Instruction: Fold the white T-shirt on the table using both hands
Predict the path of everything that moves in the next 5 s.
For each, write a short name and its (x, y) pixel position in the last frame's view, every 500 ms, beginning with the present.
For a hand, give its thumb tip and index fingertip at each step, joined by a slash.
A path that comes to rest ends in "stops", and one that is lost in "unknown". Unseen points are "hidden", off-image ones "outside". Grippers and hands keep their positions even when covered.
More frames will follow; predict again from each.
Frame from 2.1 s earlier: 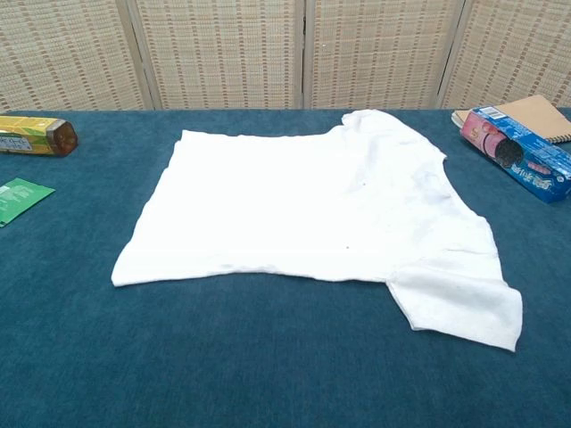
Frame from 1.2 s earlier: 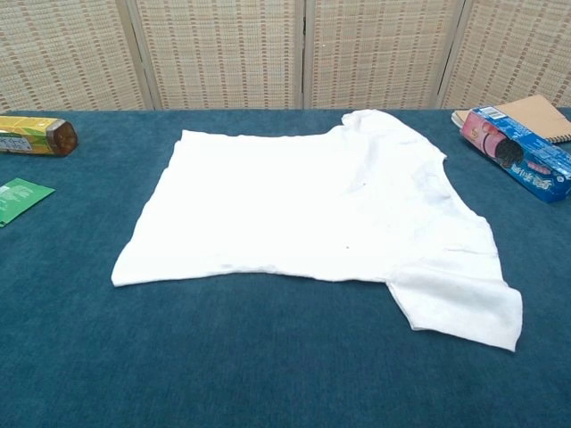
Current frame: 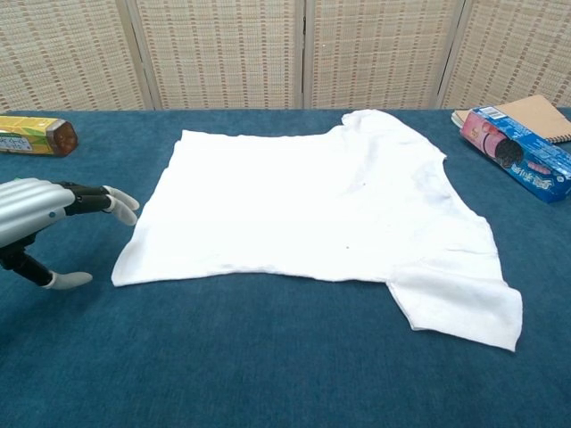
left robot hand: (91, 277)/(135, 223) (106, 287)/(146, 235) (120, 291)/(158, 240) (125, 278)/(153, 233) (134, 255)/(149, 241) (140, 243)/(146, 246) (140, 242)/(145, 245) (137, 242)/(143, 246) (137, 241)/(142, 245) (131, 236)/(138, 240) (123, 229)/(132, 234)
right robot hand: outside outside outside outside outside outside (557, 267)/(522, 218) (521, 294)/(476, 253) (499, 292)/(458, 257) (483, 280)/(455, 259) (468, 273)/(453, 263)

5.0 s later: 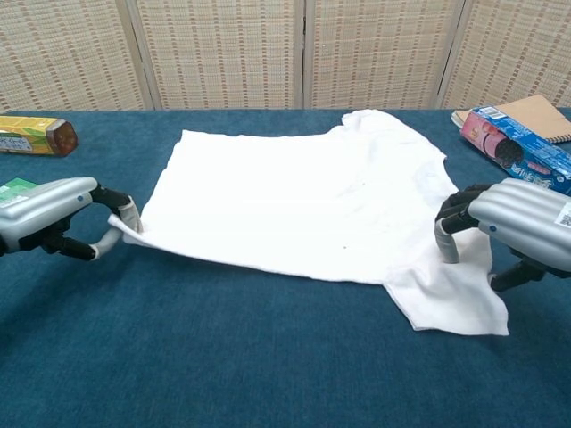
white T-shirt: (321, 215) (305, 214) (298, 224) (301, 244) (302, 271) (304, 286) (303, 294) (297, 290) (292, 284) (285, 275) (282, 268)
left robot hand: (122, 228)/(132, 234) (79, 216)/(91, 219) (40, 226)/(54, 228) outside outside outside outside outside (17, 251)/(25, 251) (52, 222)/(63, 226) (72, 212)/(81, 215)
right robot hand: (467, 273)/(452, 263) (451, 273)/(436, 262) (493, 274)/(471, 262) (569, 290)/(544, 275) (569, 321)/(569, 303) outside outside (569, 305)/(569, 290) (554, 275)/(538, 262) (516, 250)/(495, 235) (487, 230)/(471, 217)

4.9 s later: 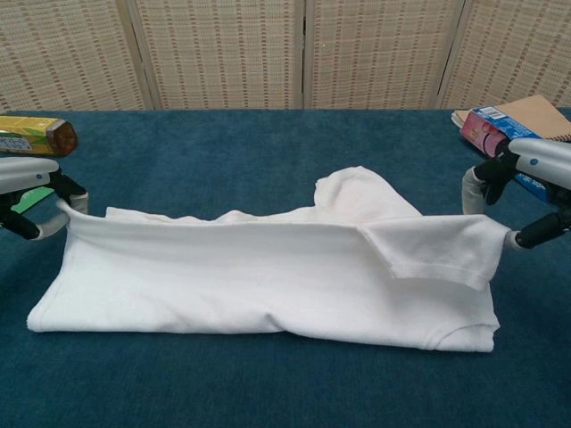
white T-shirt: (282, 269) (280, 264) (278, 257) stops
left robot hand: (70, 213)/(79, 217) (81, 207)/(89, 208) (95, 207)/(101, 206) (96, 201)/(100, 199) (95, 197)/(103, 187) (90, 193)/(118, 156) (78, 183)/(108, 139) (70, 176)/(98, 131) (66, 174)/(93, 126) (59, 167)/(82, 111) (48, 160)/(69, 102)
right robot hand: (491, 234)/(474, 220) (475, 219)/(460, 207) (467, 209)/(454, 196) (463, 200)/(452, 189) (448, 195)/(437, 183) (427, 188)/(416, 177) (416, 186)/(406, 175) (408, 183)/(398, 172) (403, 187)/(394, 176) (399, 191)/(386, 168) (401, 195)/(372, 133)

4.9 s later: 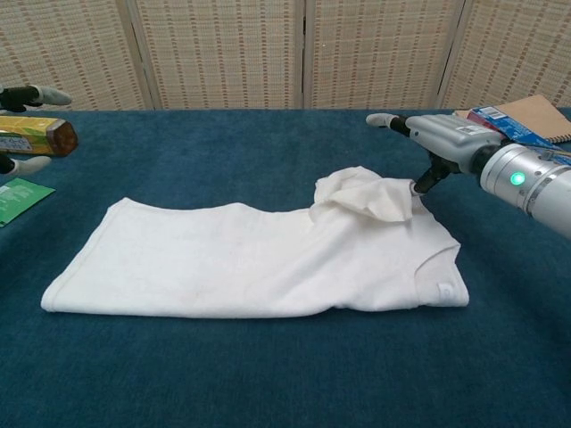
left robot hand: (50, 160)/(70, 102) (42, 161)/(62, 102) (41, 164)/(60, 104) (40, 163)/(59, 104) (33, 158)/(52, 98) (26, 154)/(44, 93) (16, 154)/(36, 92) (13, 158)/(36, 100) (13, 175)/(47, 129) (16, 186)/(52, 145) (13, 191)/(49, 150)
right robot hand: (398, 190)/(368, 120) (413, 215)/(388, 185) (419, 218)/(400, 199) (409, 213)/(405, 202) (398, 182)/(402, 175) (390, 167)/(397, 161) (385, 162)/(381, 142) (399, 165)/(368, 101) (467, 182)/(434, 138) (511, 237)/(474, 205) (504, 298)/(463, 265)

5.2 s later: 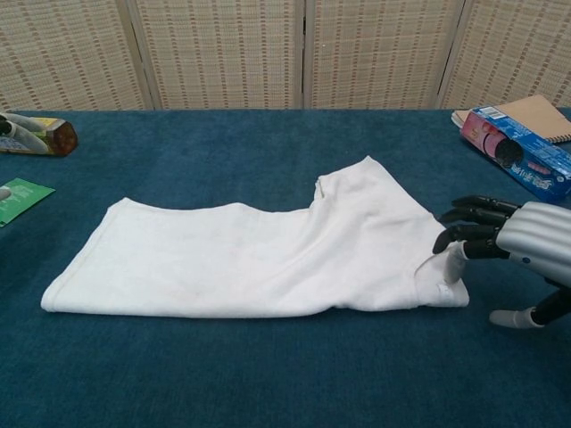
left robot hand: (10, 193)/(47, 152) (8, 191)/(44, 150) (7, 193)/(43, 150) (10, 195)/(47, 149) (9, 191)/(46, 146) (5, 187)/(41, 146) (26, 210)/(69, 174) (61, 232)/(111, 185) (81, 247)/(131, 203) (81, 249)/(131, 207) (90, 253)/(138, 212)
right robot hand: (491, 317)/(450, 282) (466, 310)/(436, 279) (458, 298)/(446, 280) (474, 287)/(472, 275) (508, 281)/(479, 240) (534, 260)/(454, 154) (563, 174)/(502, 38) (569, 159)/(521, 23) (569, 154)/(535, 16) (569, 151)/(544, 13) (569, 149)/(551, 12)

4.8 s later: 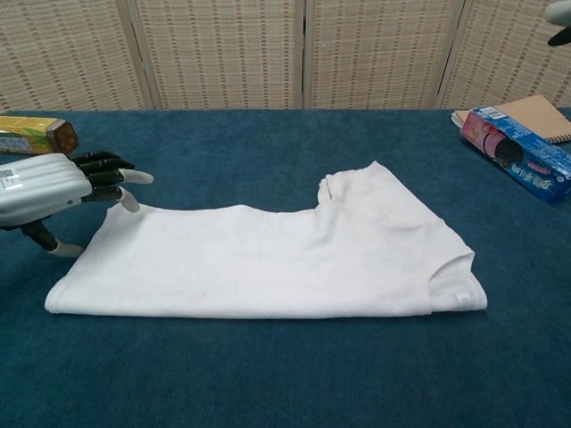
white T-shirt: (284, 255) (284, 255) (285, 255) (286, 254) (287, 254) (296, 251) (320, 247) (341, 247) (343, 244) (303, 235) (236, 229)
left robot hand: (86, 252)/(136, 210) (97, 253)/(140, 216) (109, 244)/(133, 228) (120, 233)/(129, 230) (133, 223)/(143, 221) (161, 206)/(172, 204) (222, 185)/(234, 180) (286, 178)/(297, 169) (274, 159)/(284, 147) (170, 134)/(183, 128) (51, 123)/(70, 115)
right robot hand: (569, 152)/(545, 14) (569, 147)/(558, 9) (569, 147)/(562, 9) (569, 143)/(569, 4) outside outside outside outside outside outside outside

